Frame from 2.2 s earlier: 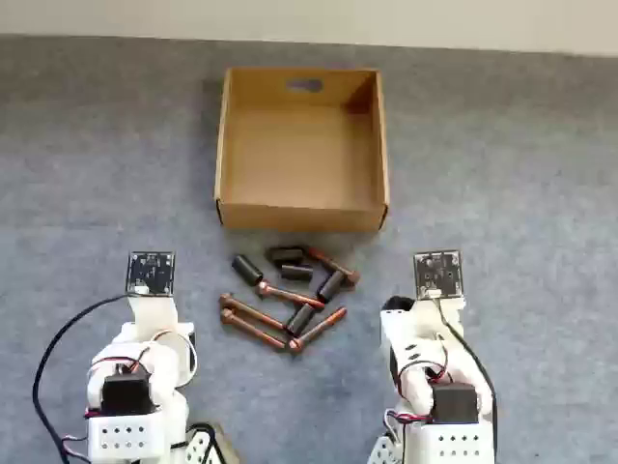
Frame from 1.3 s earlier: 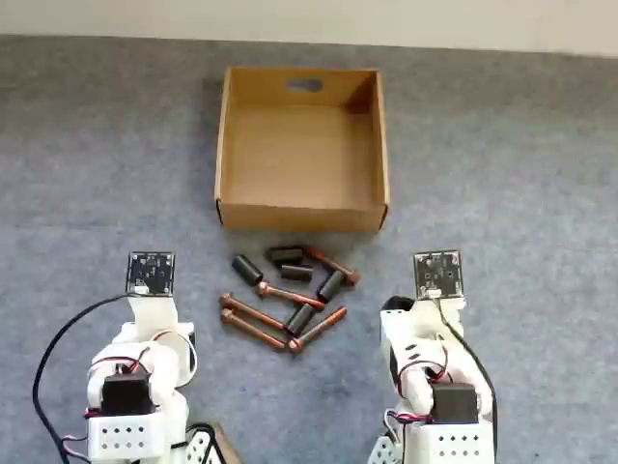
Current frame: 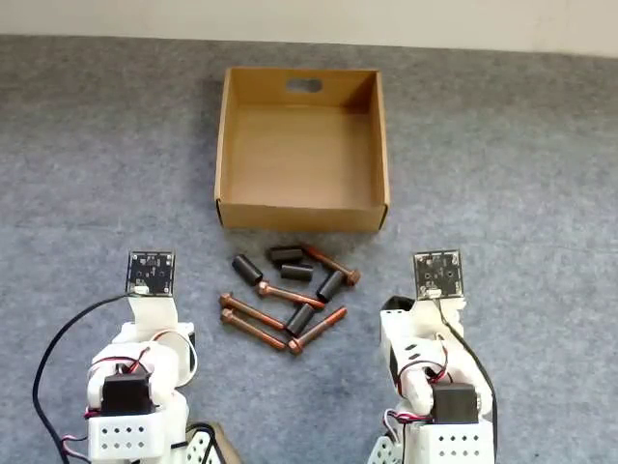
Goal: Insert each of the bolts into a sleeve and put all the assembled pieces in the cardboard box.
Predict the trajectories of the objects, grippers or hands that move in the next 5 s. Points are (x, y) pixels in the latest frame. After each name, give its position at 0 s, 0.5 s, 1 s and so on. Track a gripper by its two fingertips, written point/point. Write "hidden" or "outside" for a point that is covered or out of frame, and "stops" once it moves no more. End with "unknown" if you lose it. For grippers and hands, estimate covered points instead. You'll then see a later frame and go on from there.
black sleeve: (330, 285) (330, 285) (330, 285) (330, 285) (330, 285) (330, 285) (330, 285) hidden hidden hidden (321, 272)
copper bolt: (331, 264) (331, 264) (331, 264) (331, 264) (331, 264) (331, 264) (331, 264) (327, 259) (322, 254) stops
right gripper: (399, 301)/(411, 303) (392, 294)/(410, 295) (380, 283)/(408, 281) (369, 272)/(406, 268) (409, 214)/(460, 204) (364, 253)/(407, 243) (328, 291)/(362, 276) (322, 292)/(354, 274) (317, 290)/(347, 271) (319, 284)/(350, 270) (319, 278)/(353, 272)

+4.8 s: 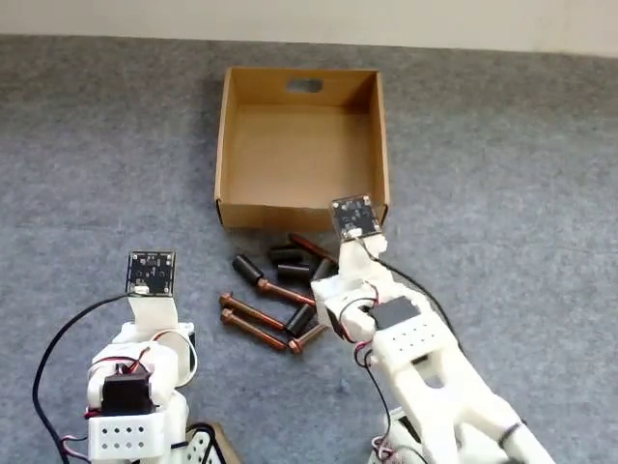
black sleeve: (322, 274) (319, 270) hidden hidden hidden hidden hidden hidden hidden hidden (373, 303)
copper bolt: (320, 252) (321, 251) (321, 250) (321, 250) (326, 242) (338, 248) stops
right gripper: (323, 279)/(356, 272) (312, 274)/(347, 274) (306, 267)/(340, 265) (306, 276)/(336, 272) (325, 273)/(347, 274) (362, 277)/(385, 276) (368, 305)/(389, 296) (368, 301)/(389, 292) (364, 300)/(385, 291) (360, 300)/(381, 291) (364, 307)/(385, 301)

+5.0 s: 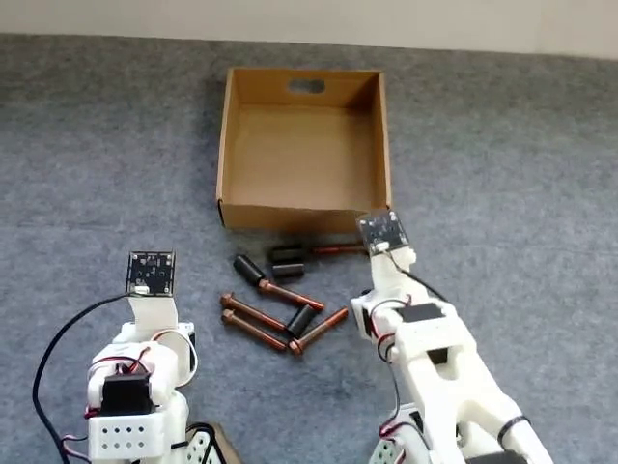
copper bolt: (252, 330) (252, 330) (252, 330) (252, 330) (252, 330) (252, 330) (254, 328) (256, 327) (248, 324) (236, 324) (234, 324)
left gripper: (162, 325)/(172, 325) (162, 325)/(172, 325) (157, 312)/(167, 312) (120, 255)/(129, 253) (132, 247)/(141, 245) (190, 289)/(200, 290) (222, 310)/(236, 316) (230, 314)/(246, 322) (227, 313)/(241, 321) (187, 288)/(201, 296) (198, 304)/(217, 304)

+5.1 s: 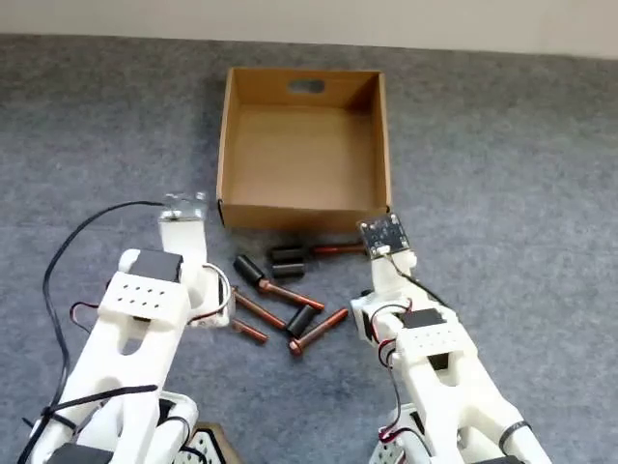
copper bolt: (234, 324) (235, 327) (222, 336) (216, 329) (215, 325) (216, 325) (217, 323) (218, 319) (219, 314) (201, 303) (200, 299)
left gripper: (203, 309)/(224, 307) (208, 318)/(226, 311) (204, 319)/(219, 317) (204, 309)/(225, 313) (201, 305)/(232, 307) (203, 311)/(227, 306) (205, 308)/(220, 305) (208, 301)/(223, 300) (212, 294)/(226, 294) (202, 284)/(216, 288) (201, 281)/(216, 286)

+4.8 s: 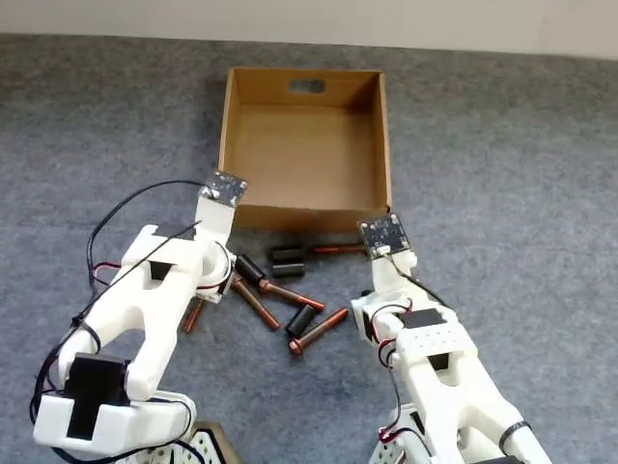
black sleeve: (373, 304) (373, 304) (372, 287) (371, 270) (374, 221) (362, 201) (345, 217) (351, 220) hidden (373, 210) (376, 208)
copper bolt: (200, 299) (201, 301) hidden hidden hidden (202, 107) (309, 147) (338, 167) (348, 170) (354, 172) (344, 174)
left gripper: (201, 281)/(215, 286) (202, 281)/(216, 286) (194, 259)/(209, 263) (186, 237)/(201, 240) (151, 143)/(174, 139) (188, 104)/(214, 100) (296, 142)/(323, 143) (325, 161)/(354, 163) (337, 160)/(364, 164) (344, 161)/(370, 166) (334, 164)/(362, 168)
right gripper: (364, 308)/(385, 302) (364, 308)/(385, 302) (361, 288)/(384, 281) (358, 267)/(382, 260) (359, 217)/(390, 207) (346, 196)/(377, 186) (330, 213)/(356, 203) (335, 215)/(361, 206) (335, 217)/(362, 208) (359, 207)/(385, 200) (363, 204)/(389, 199)

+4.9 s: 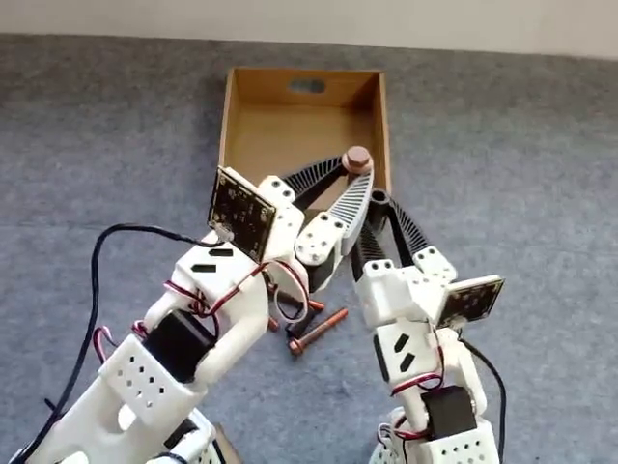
black sleeve: (378, 208) (372, 209) (365, 214) (360, 215) (360, 215) hidden hidden hidden hidden (338, 227) (337, 227)
copper bolt: (354, 174) (302, 174) (345, 168) (349, 149) (358, 154) (358, 167) (355, 181) (347, 198) (339, 215) (337, 227) (336, 228)
left gripper: (346, 162)/(372, 167) (288, 168)/(323, 172) (335, 158)/(362, 163) (339, 138)/(365, 143) (348, 143)/(375, 148) (351, 155)/(376, 161) (349, 167)/(372, 174) (340, 184)/(363, 192) (315, 193)/(342, 203) (244, 192)/(279, 199) (189, 232)/(214, 234)
right gripper: (364, 204)/(390, 198) (356, 205)/(385, 200) (348, 211)/(376, 203) (345, 212)/(372, 204) (345, 212)/(372, 205) (343, 214)/(370, 206) (341, 216)/(368, 208) (335, 218)/(362, 210) (328, 220)/(356, 212) (324, 224)/(353, 216) (323, 224)/(351, 217)

